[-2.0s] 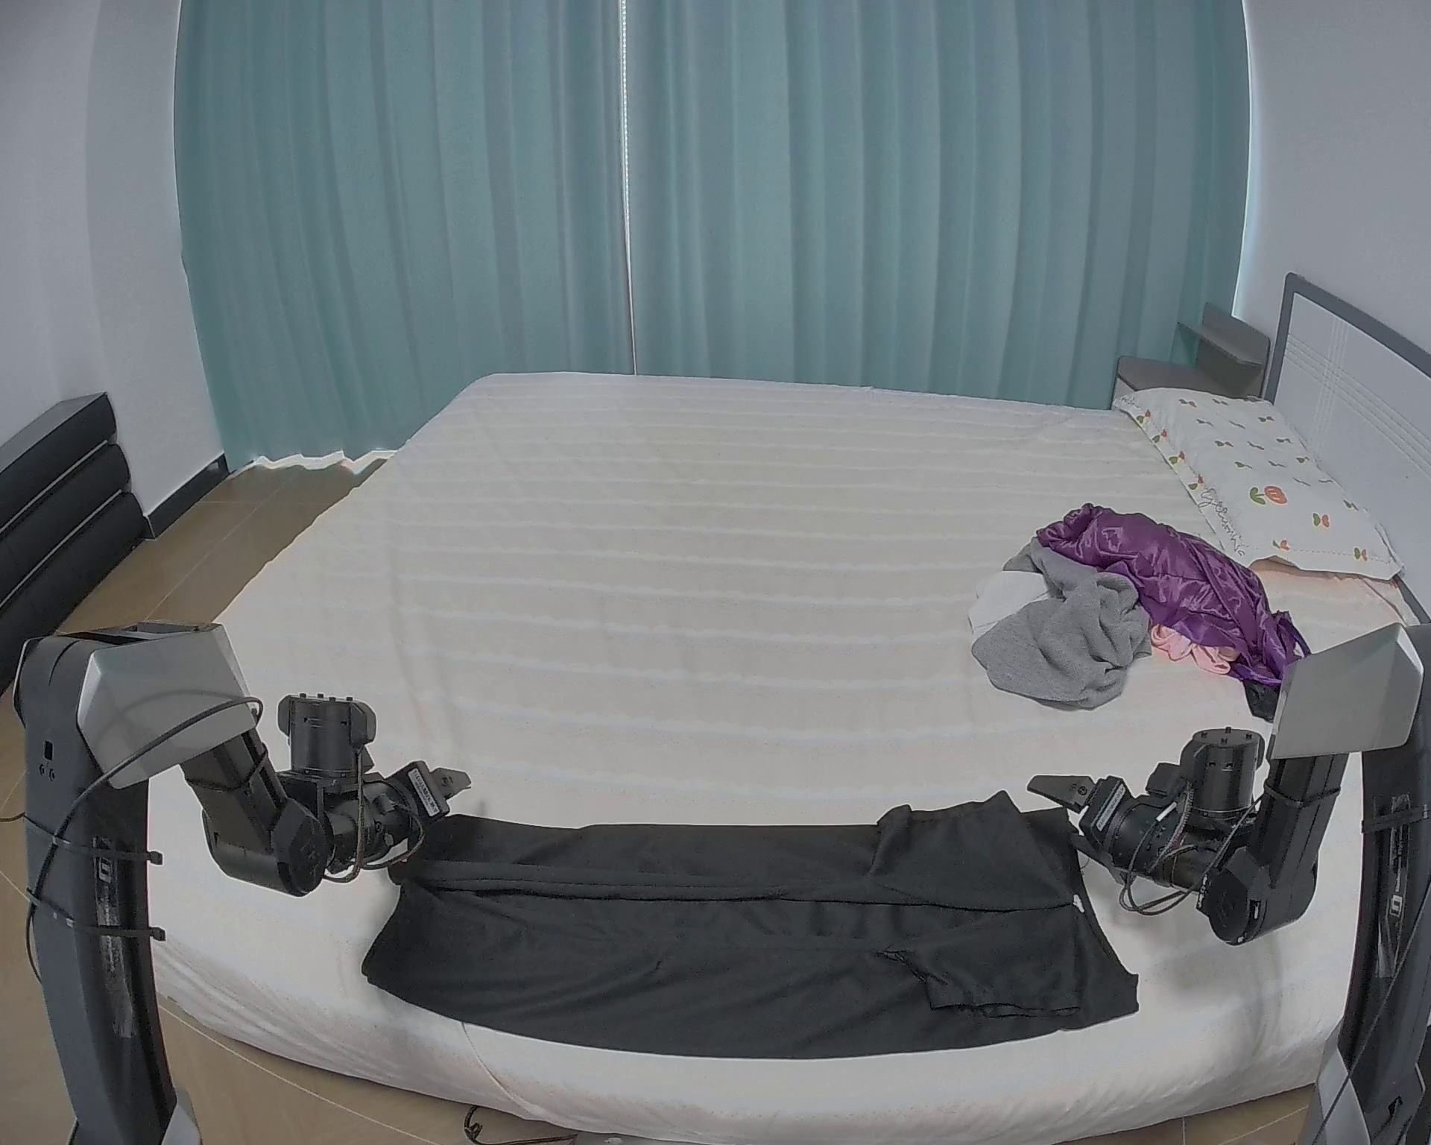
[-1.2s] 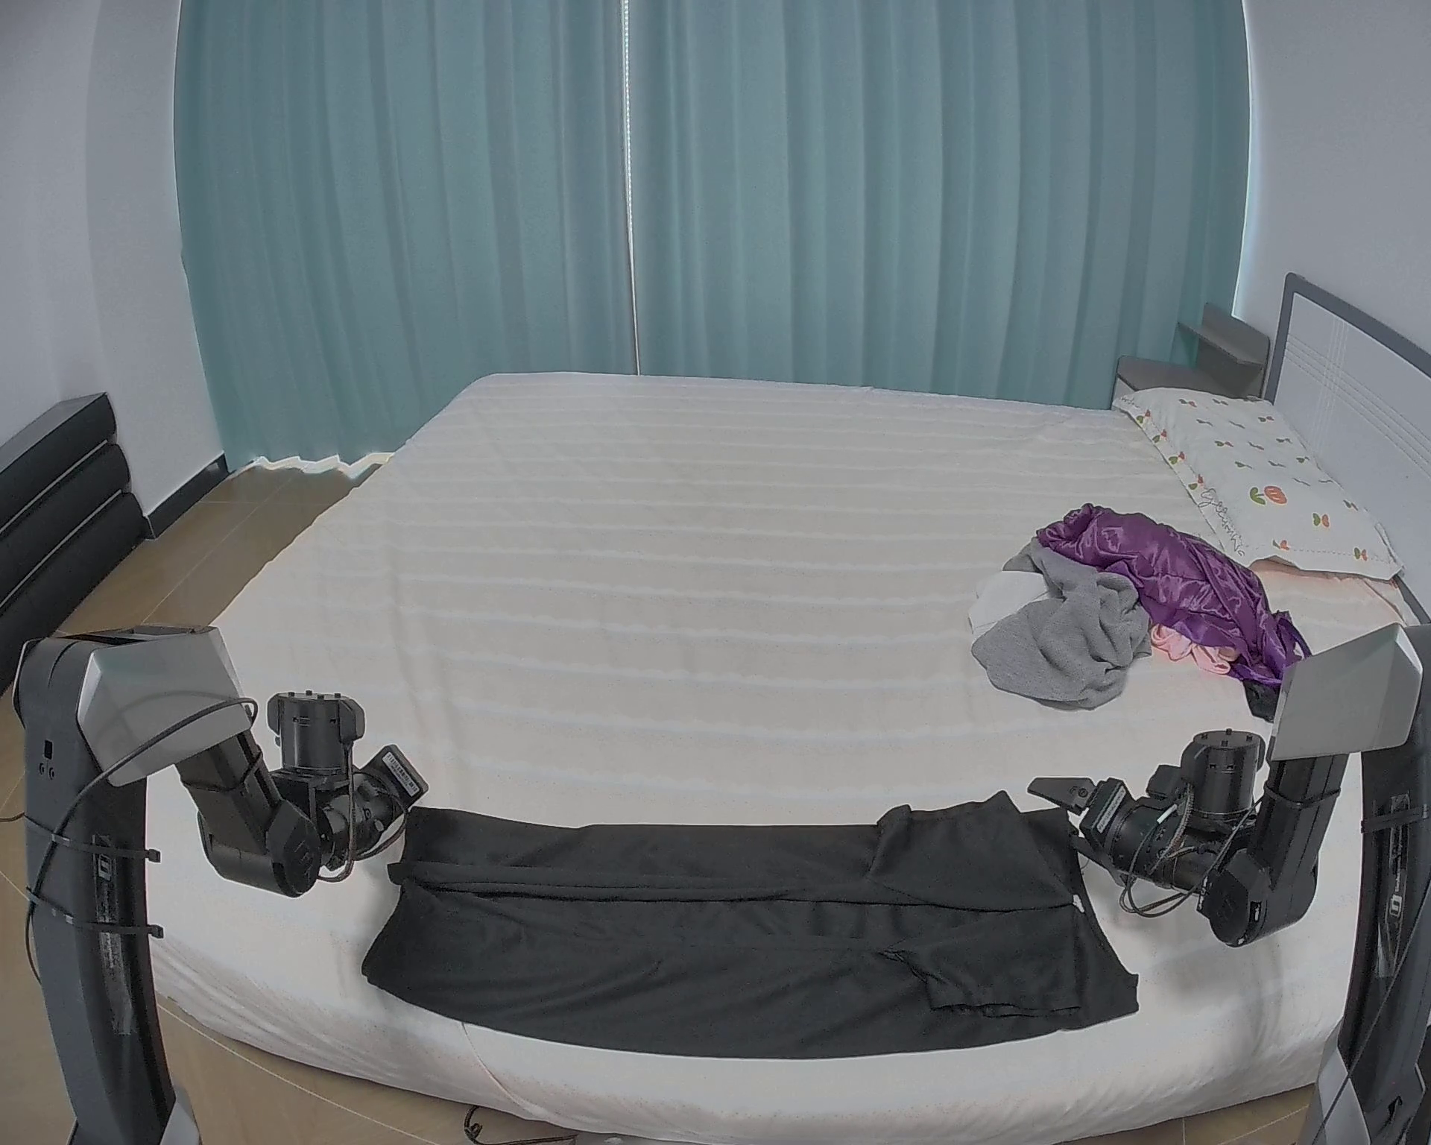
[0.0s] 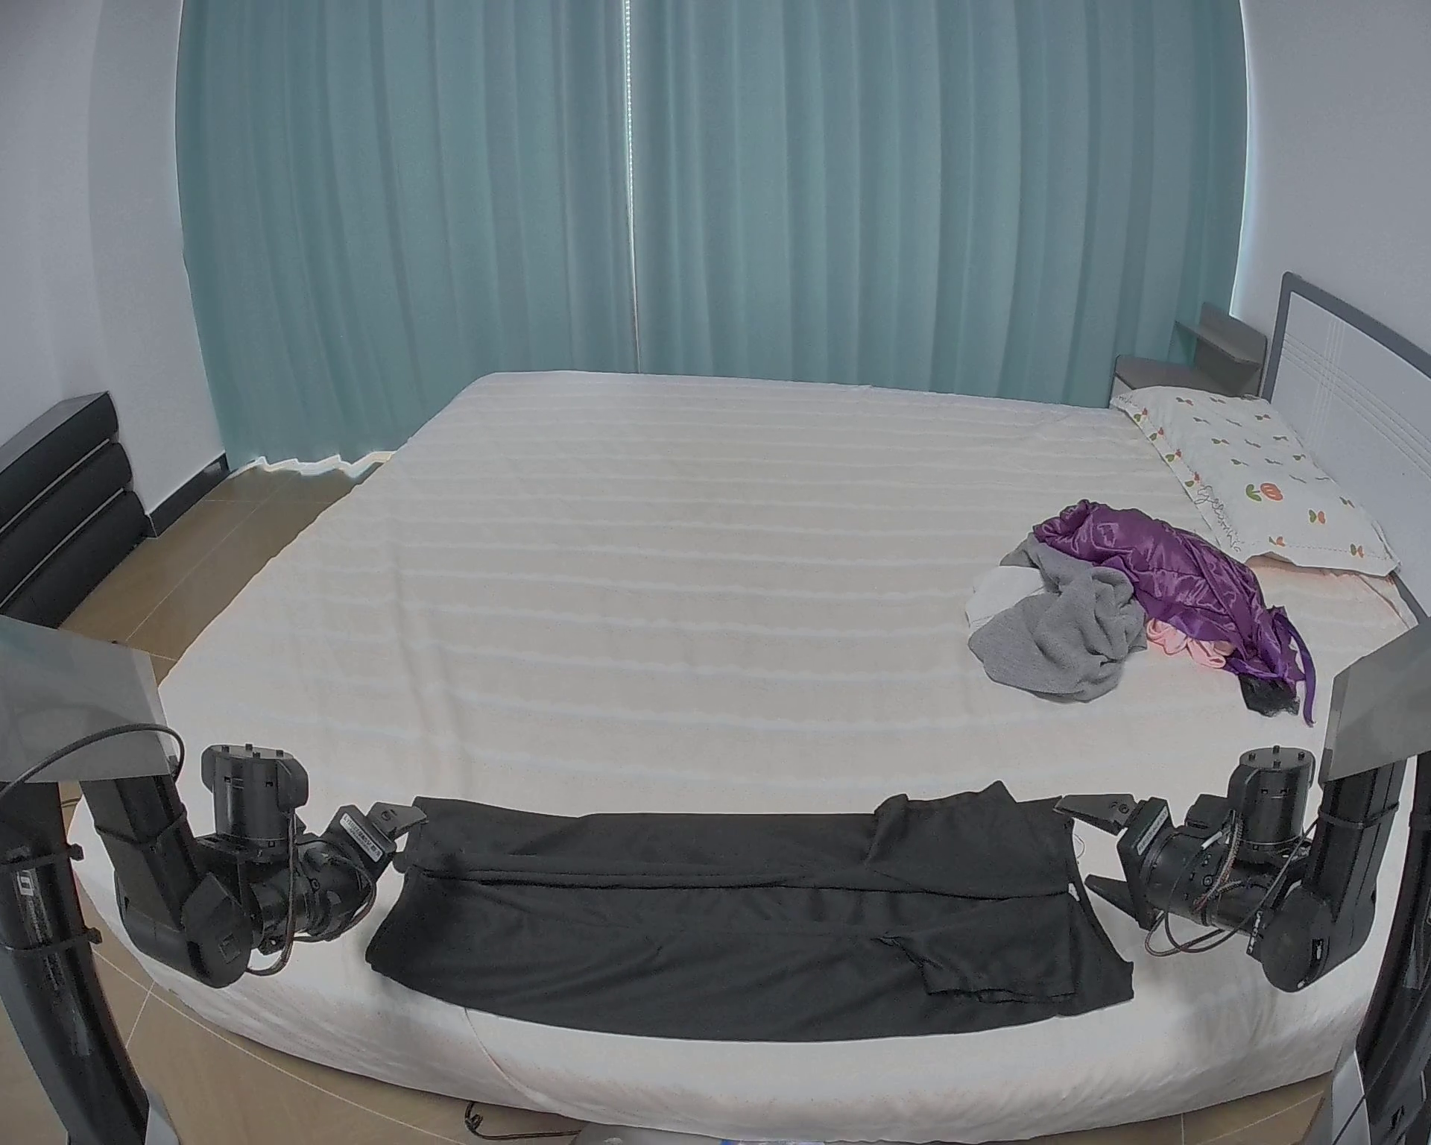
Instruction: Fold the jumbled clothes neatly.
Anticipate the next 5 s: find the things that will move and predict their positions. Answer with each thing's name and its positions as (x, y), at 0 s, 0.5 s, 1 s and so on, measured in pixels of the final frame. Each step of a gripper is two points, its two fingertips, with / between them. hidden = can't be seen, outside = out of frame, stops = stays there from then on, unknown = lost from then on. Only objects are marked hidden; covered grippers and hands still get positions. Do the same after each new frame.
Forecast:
black garment: (751, 917) (751, 904) (751, 891) stops
robot's left gripper: (369, 887)/(420, 815) (378, 910)/(439, 847) (371, 916)/(437, 861) (381, 911)/(384, 908) (367, 919)/(394, 898) (358, 860)/(421, 804) (404, 842)/(477, 811) (426, 840)/(432, 838) stops
robot's right gripper: (1064, 806)/(1091, 878) (1054, 841)/(1081, 915) (1048, 848)/(1078, 921) (1048, 849)/(1077, 922) (1048, 849)/(1077, 922) (1047, 849)/(1077, 922) (1046, 852)/(1076, 924) (1044, 856)/(1075, 927) (1040, 845)/(1077, 907) (1016, 844)/(1059, 884) (1022, 843)/(1069, 872)

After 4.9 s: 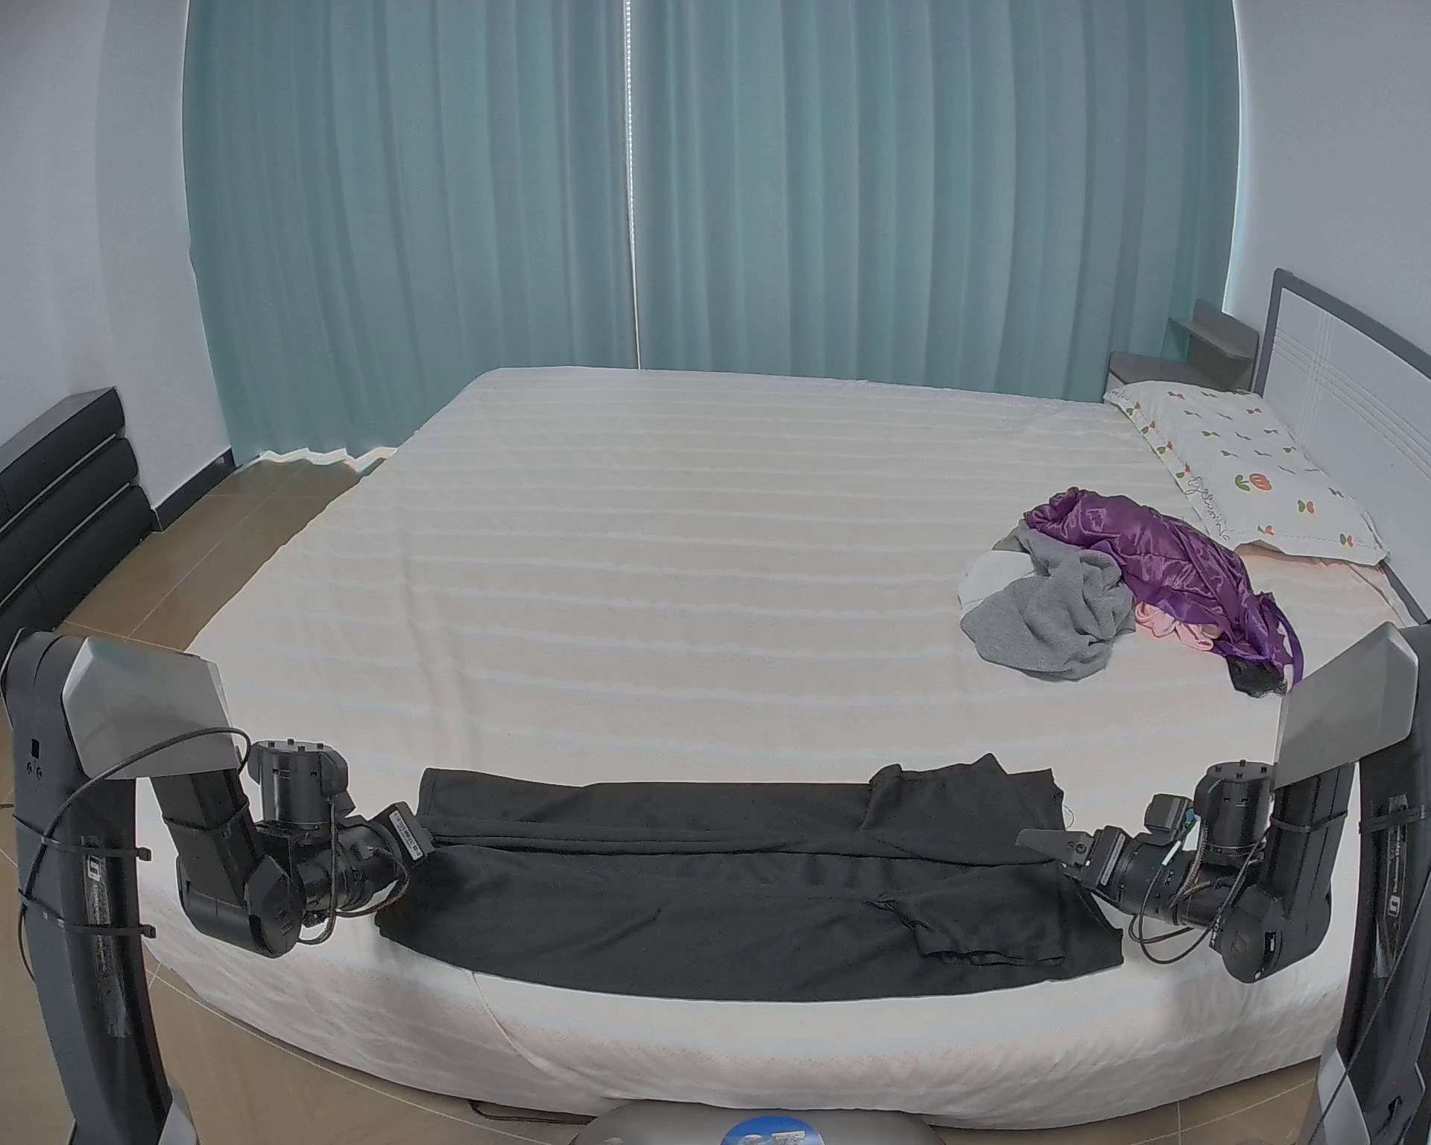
robot's left gripper: (422, 836)/(426, 833) (422, 836)/(426, 833) (421, 834)/(425, 831) (410, 817)/(414, 814) (410, 815)/(414, 813) (405, 830)/(427, 815) (367, 839)/(429, 791) (358, 813)/(411, 754) (372, 800)/(421, 737) (397, 814)/(456, 760) (404, 786)/(461, 733)
robot's right gripper: (1023, 837)/(1069, 869) (1020, 861)/(1066, 886) (1057, 868)/(1060, 870) (1077, 850)/(1079, 852) (1067, 841)/(1069, 843) (1055, 843)/(1070, 855) (1053, 809)/(1086, 862) (1066, 780)/(1093, 842) stops

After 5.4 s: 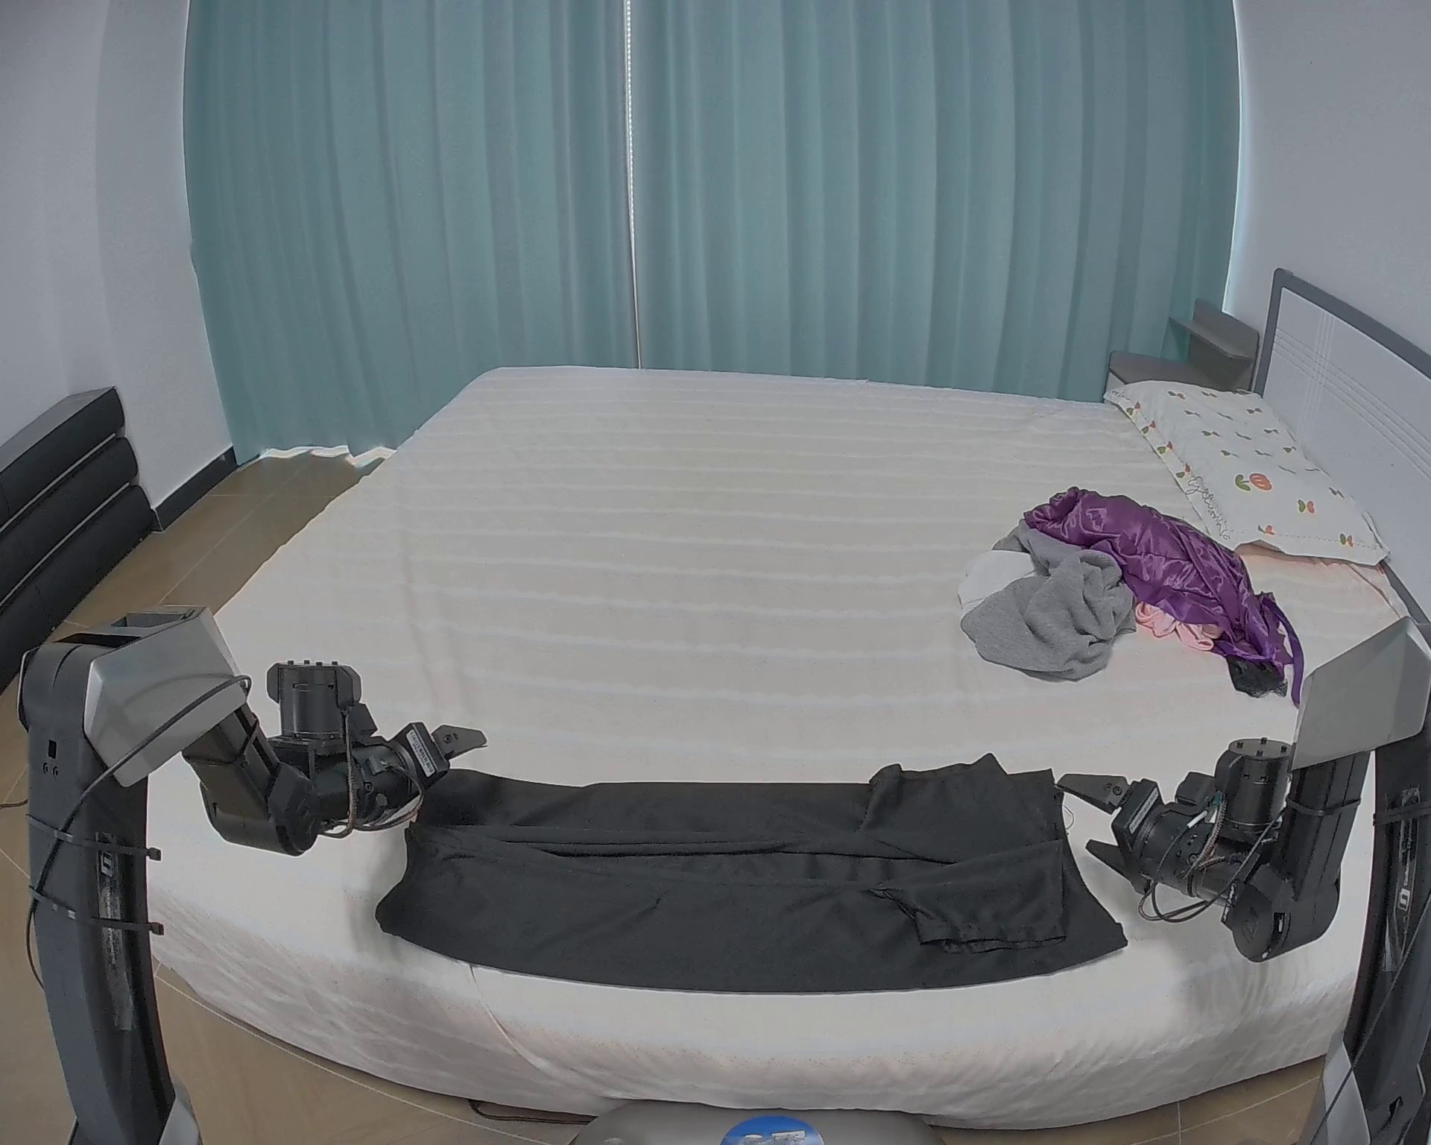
robot's left gripper: (424, 782)/(483, 737) (435, 761)/(439, 759) (415, 759)/(418, 756) (393, 778)/(451, 730) (383, 767)/(428, 702) stops
robot's right gripper: (1064, 783)/(1092, 844) (1064, 784)/(1091, 845) (1064, 784)/(1092, 845) (1063, 784)/(1091, 844) (1057, 771)/(1090, 831) (979, 729)/(1030, 782) (974, 747)/(1023, 797) (973, 749)/(1021, 798) (968, 770)/(1022, 807) (1013, 800)/(1016, 802) (1027, 807)/(1030, 809)

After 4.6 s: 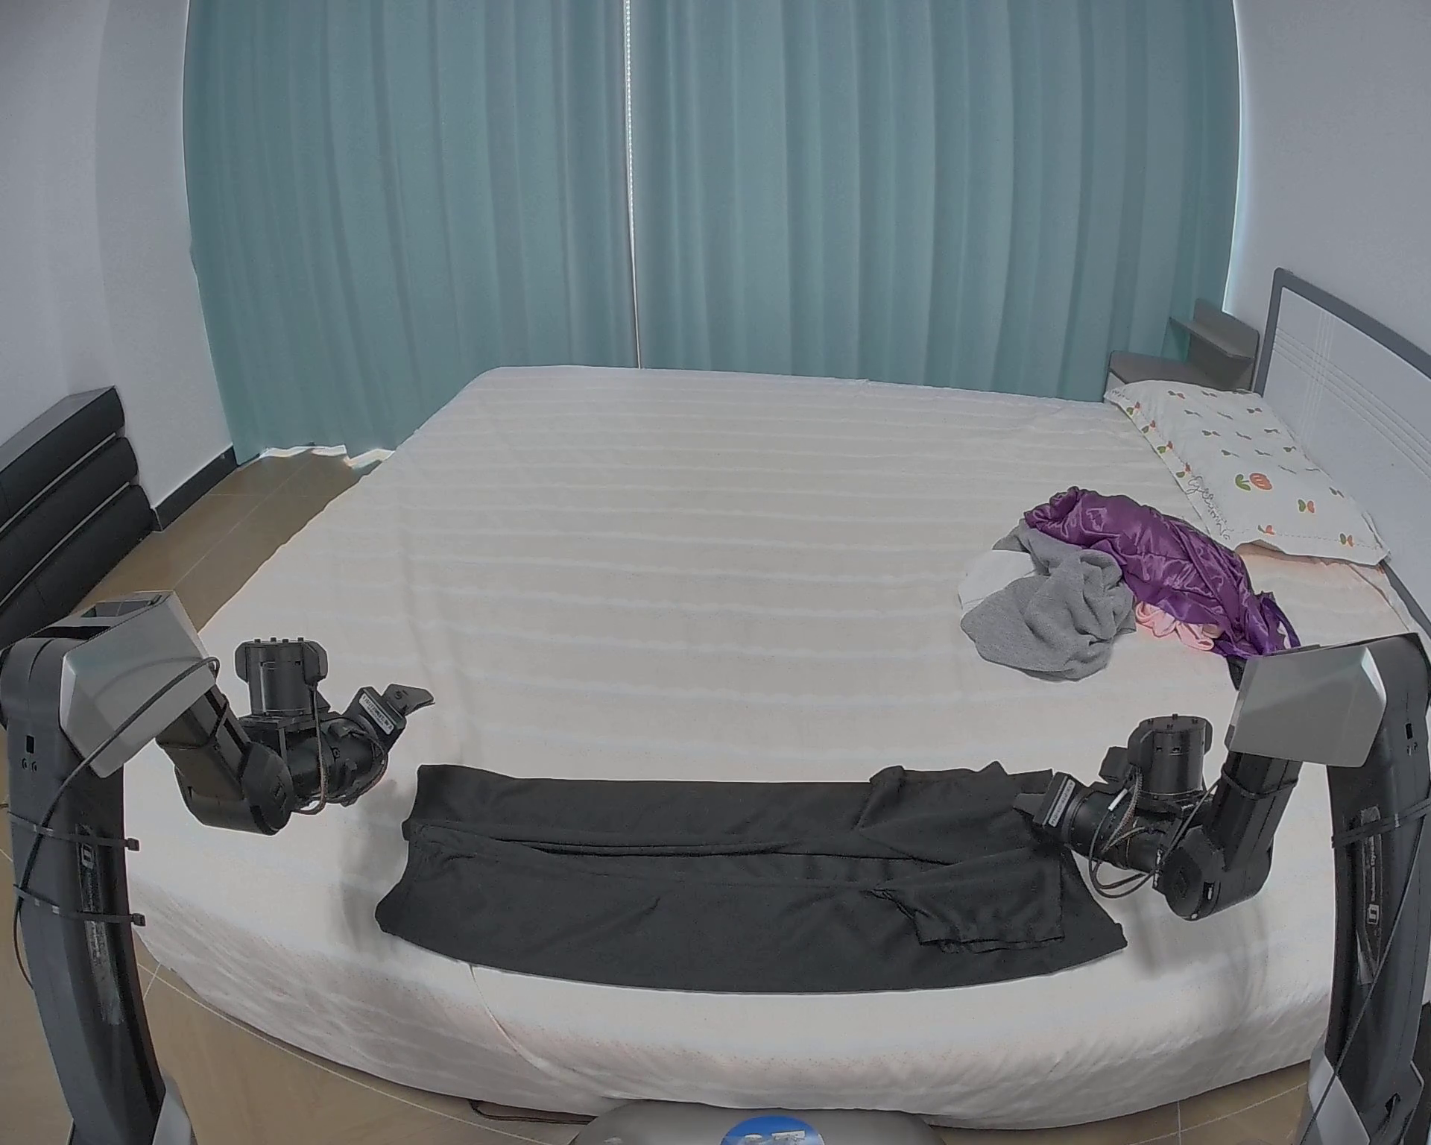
robot's left gripper: (381, 762)/(426, 697) (381, 762)/(426, 697) (381, 762)/(426, 697) (381, 762)/(426, 697) (382, 765)/(428, 700) (393, 806)/(448, 746) (401, 822)/(468, 770) (414, 776)/(473, 710) (474, 782)/(538, 720) (439, 806)/(502, 744) (393, 784)/(458, 731)
robot's right gripper: (1021, 802)/(1024, 804) (1028, 812)/(1031, 814) (1017, 779)/(1070, 819) (1008, 797)/(1053, 827) (1045, 823)/(1048, 825) (1045, 822)/(1058, 830) (1032, 777)/(1081, 824) (1036, 760)/(1083, 811) (1030, 762)/(1077, 813) stops

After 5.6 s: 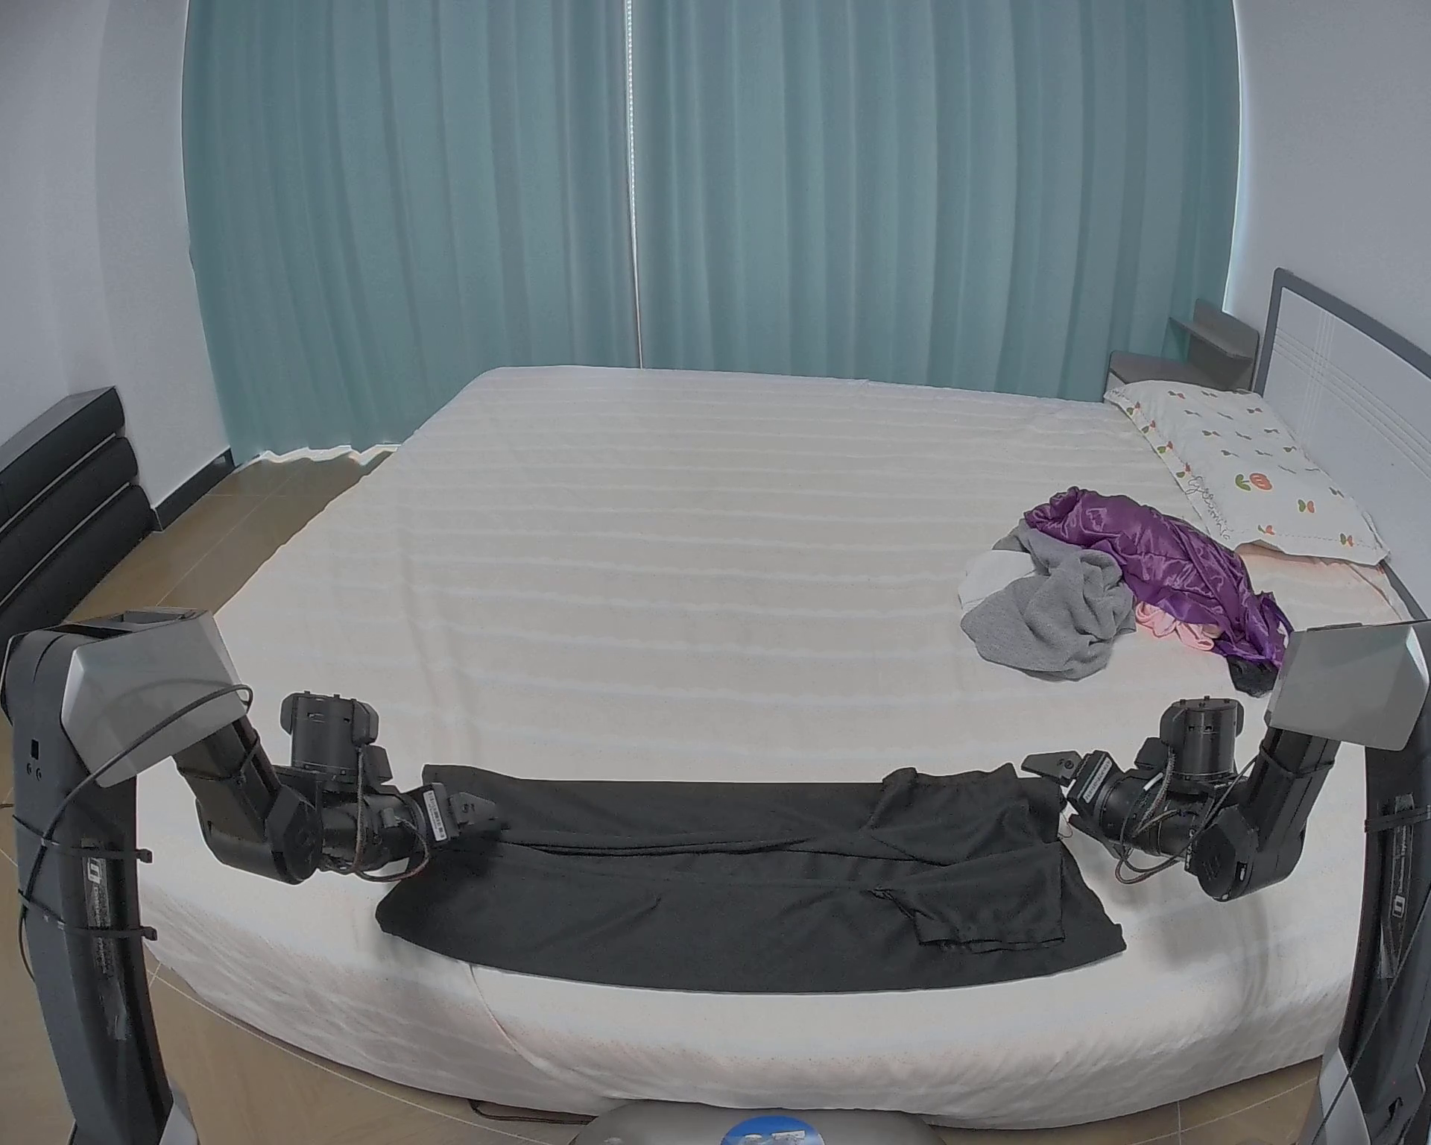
black garment: (751, 877) (751, 877) (753, 877) (752, 875) (751, 872) (747, 850) (726, 851) (700, 853) (654, 857) (619, 868) (608, 877)
robot's left gripper: (416, 833)/(491, 808) (432, 840)/(510, 818) (466, 832)/(472, 830) (455, 812)/(462, 810) (457, 805)/(463, 802) (461, 785)/(467, 782) (475, 772)/(481, 769) (490, 753)/(496, 749) (538, 736)/(544, 732) (619, 748)/(627, 745) (683, 789)/(695, 785)
robot's right gripper: (1028, 765)/(1073, 819) (1028, 765)/(1073, 819) (1028, 766)/(1073, 820) (1028, 765)/(1073, 819) (1044, 747)/(1081, 813) (1097, 754)/(1122, 831) stops

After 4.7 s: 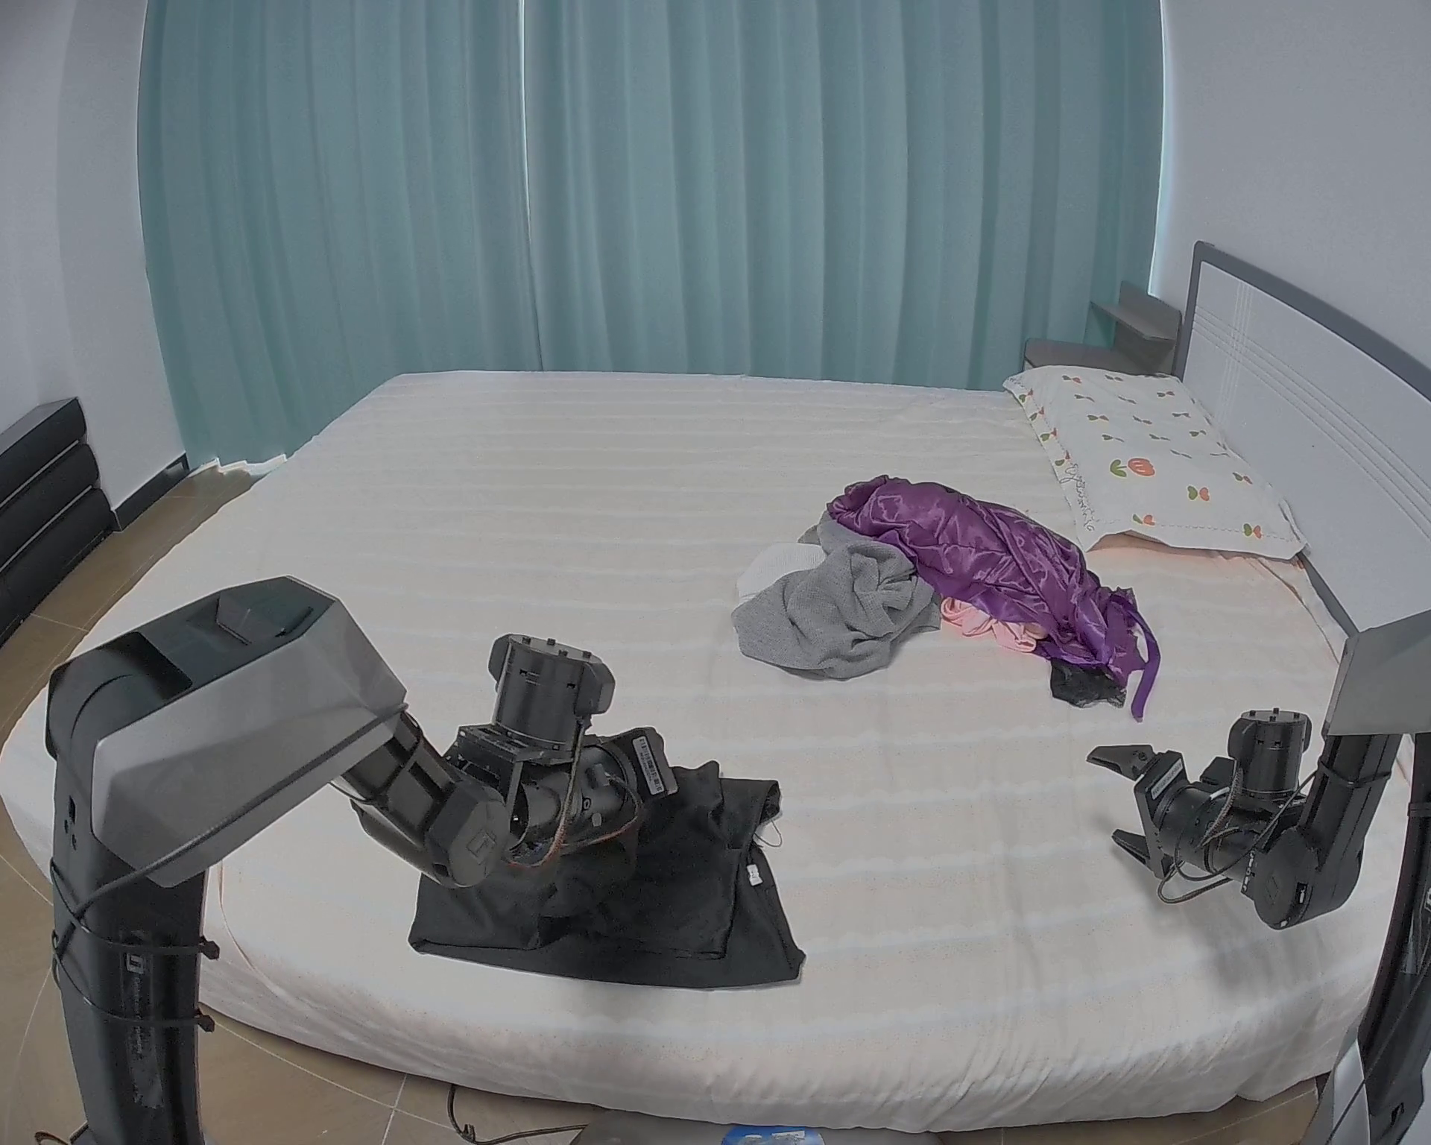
black garment: (608, 874) (608, 879) (610, 879) (639, 880) (668, 881) (730, 882) (781, 886) (793, 891) (821, 894) stops
robot's left gripper: (646, 766)/(654, 763) (667, 807)/(741, 784) (598, 803)/(690, 753) (502, 807)/(560, 726) (484, 823)/(536, 741) (486, 828)/(538, 748) (488, 826)/(540, 745) (486, 826)/(539, 745) (489, 827)/(543, 747) (475, 880)/(530, 801) (460, 886)/(508, 801)
robot's right gripper: (1093, 758)/(1116, 834) (1093, 761)/(1117, 837) (1092, 761)/(1116, 837) (1090, 764)/(1115, 840) (1089, 766)/(1114, 841) (1090, 766)/(1114, 841) (1090, 766)/(1114, 841) (1064, 776)/(1095, 849) (933, 840)/(1008, 882) (842, 888)/(944, 901) (863, 880)/(966, 883)

